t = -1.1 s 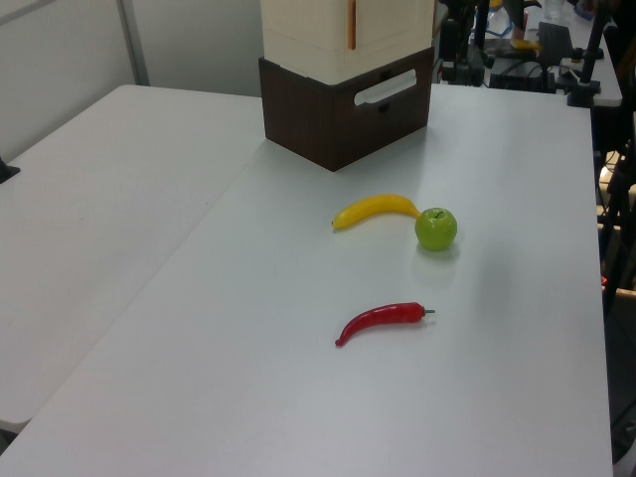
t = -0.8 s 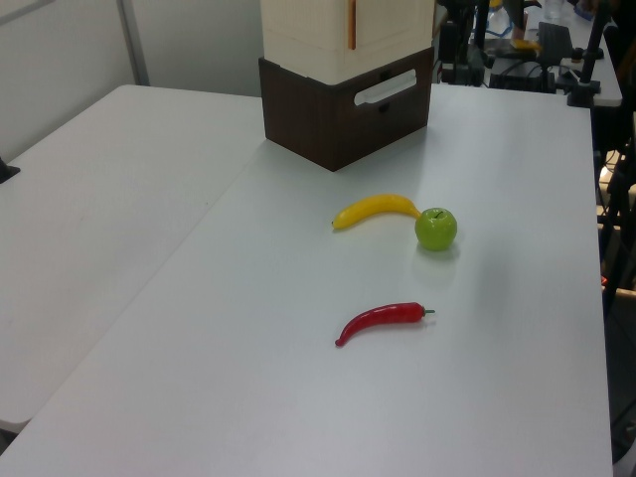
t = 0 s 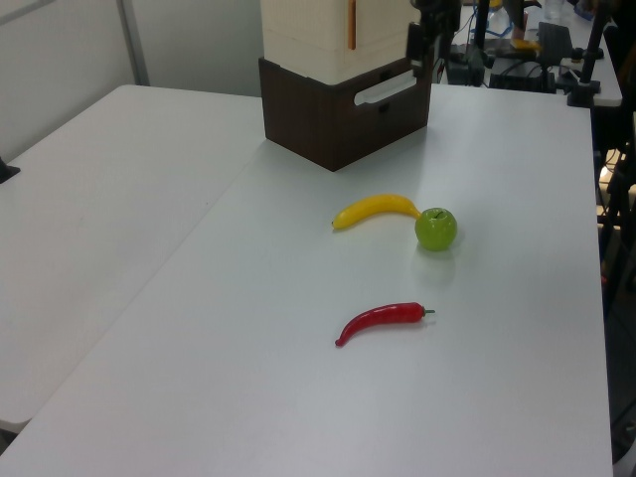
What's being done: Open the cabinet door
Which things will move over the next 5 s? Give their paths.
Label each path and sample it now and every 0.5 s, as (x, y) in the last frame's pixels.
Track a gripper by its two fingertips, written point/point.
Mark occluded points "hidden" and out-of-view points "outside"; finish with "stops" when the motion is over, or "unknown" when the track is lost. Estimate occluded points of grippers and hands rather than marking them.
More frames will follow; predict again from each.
cream cabinet door with orange handle: (388, 22) (388, 22) (388, 22) (388, 22) (388, 22) (388, 22) (389, 23) (393, 24) (397, 24) (399, 25) (402, 25)
gripper: (442, 58)/(418, 76) (413, 31)/(383, 44) (389, 15)/(359, 27) (371, 23)/(346, 35) (363, 27)/(349, 32) (358, 29)/(352, 31) (360, 30)/(355, 32) (375, 32)/(366, 36) (402, 9)/(370, 21) outside outside

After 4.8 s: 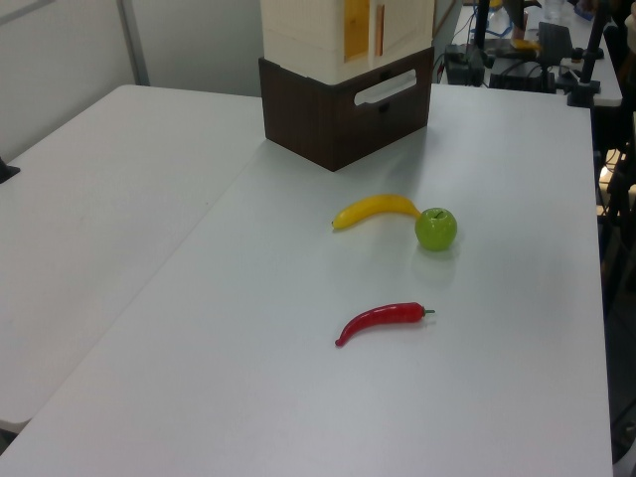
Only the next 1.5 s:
cream cabinet door with orange handle: (399, 25) (406, 26) (440, 27) (464, 25)
gripper: outside outside/(351, 3) outside/(408, 10) (423, 26)/(403, 43)

